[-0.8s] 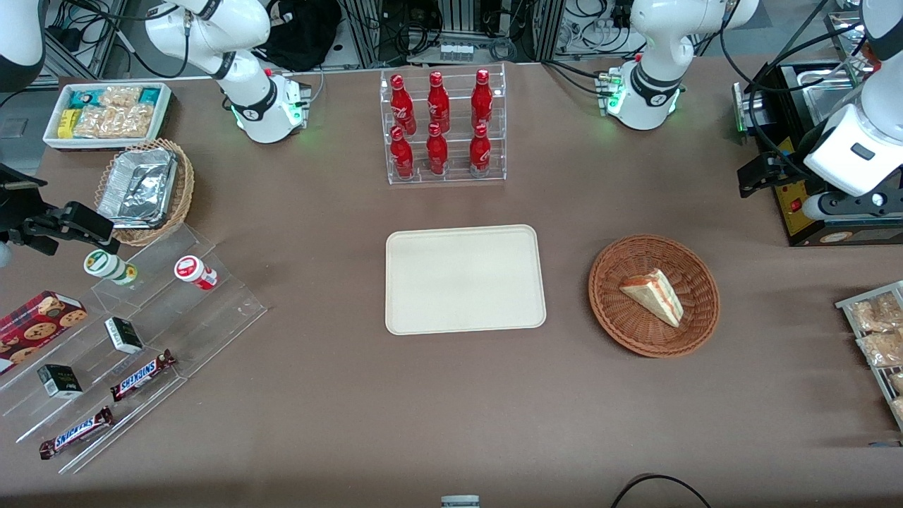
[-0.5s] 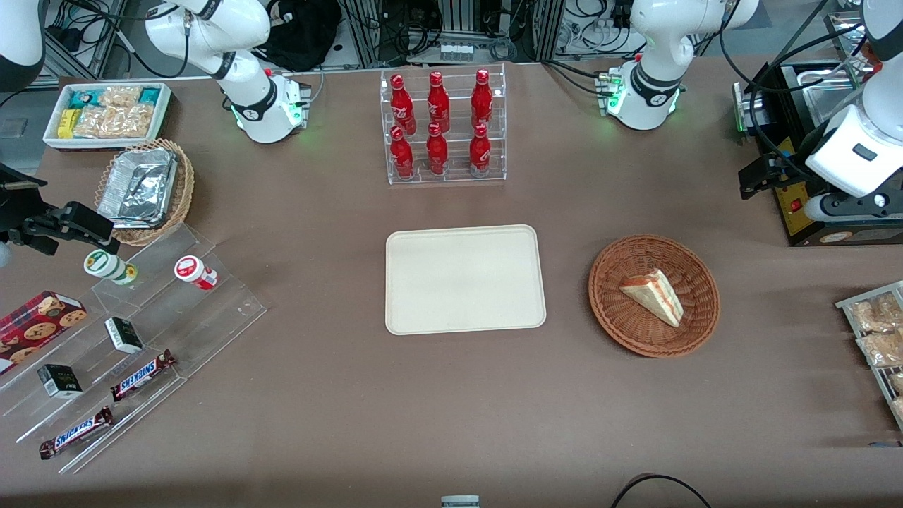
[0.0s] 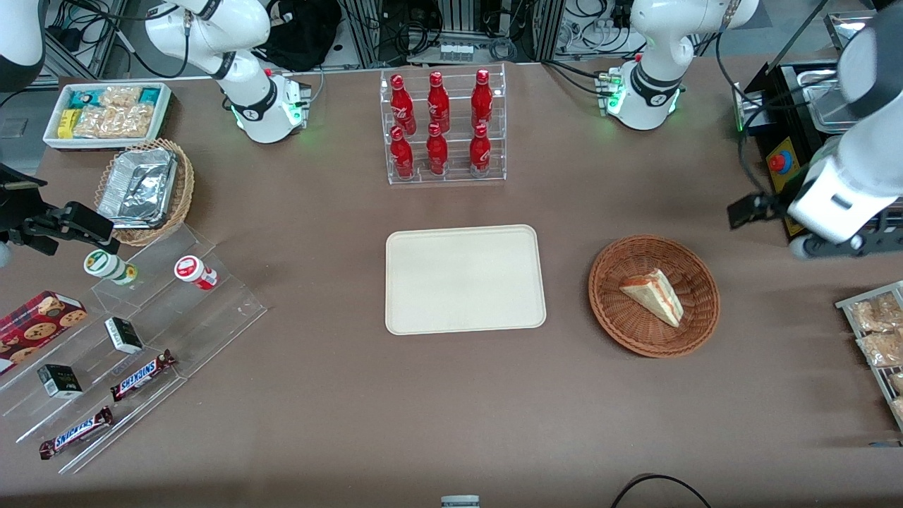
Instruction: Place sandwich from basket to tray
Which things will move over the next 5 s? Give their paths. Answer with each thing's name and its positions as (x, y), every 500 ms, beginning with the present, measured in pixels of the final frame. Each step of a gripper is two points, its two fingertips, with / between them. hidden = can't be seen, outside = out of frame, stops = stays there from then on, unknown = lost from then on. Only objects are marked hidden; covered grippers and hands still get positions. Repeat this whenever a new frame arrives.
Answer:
triangular sandwich: (655, 296) (655, 296) (655, 296) (655, 296) (655, 296) (655, 297) (656, 299) (663, 302) (630, 299) (543, 287) (492, 278)
gripper: (734, 223)/(790, 218) (700, 269)/(741, 250) (681, 285)/(705, 252) (655, 293)/(675, 260) (647, 297)/(666, 265) (644, 299)/(662, 268) (652, 292)/(658, 281) (674, 291)/(678, 285) (624, 278)/(628, 274) (531, 258)/(535, 256) (481, 247)/(486, 246)

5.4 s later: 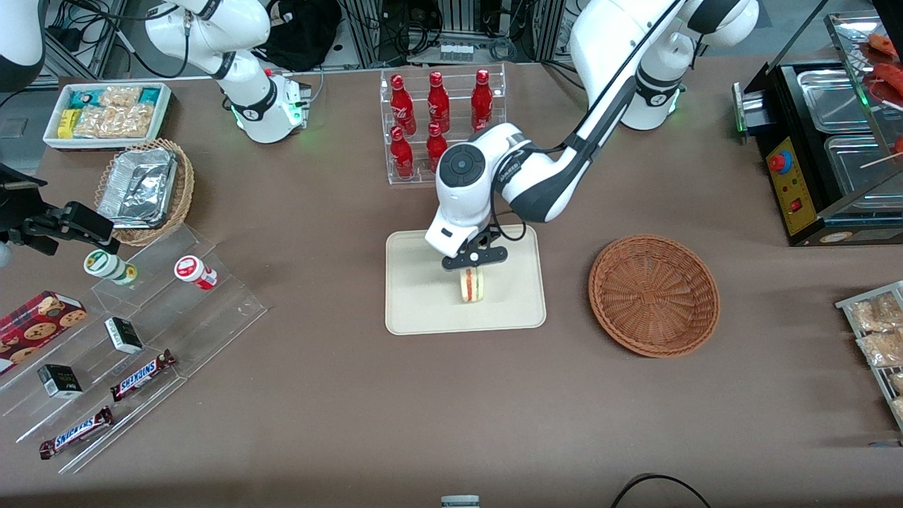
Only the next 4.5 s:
gripper: (468, 251)/(473, 251) (464, 253)/(469, 252) (458, 254)/(473, 252) (447, 257)/(487, 246) (538, 252)/(579, 230) (653, 226)/(702, 208) (728, 191)/(783, 184) (723, 188)/(780, 185) (739, 195)/(798, 192) (746, 213)/(805, 210)

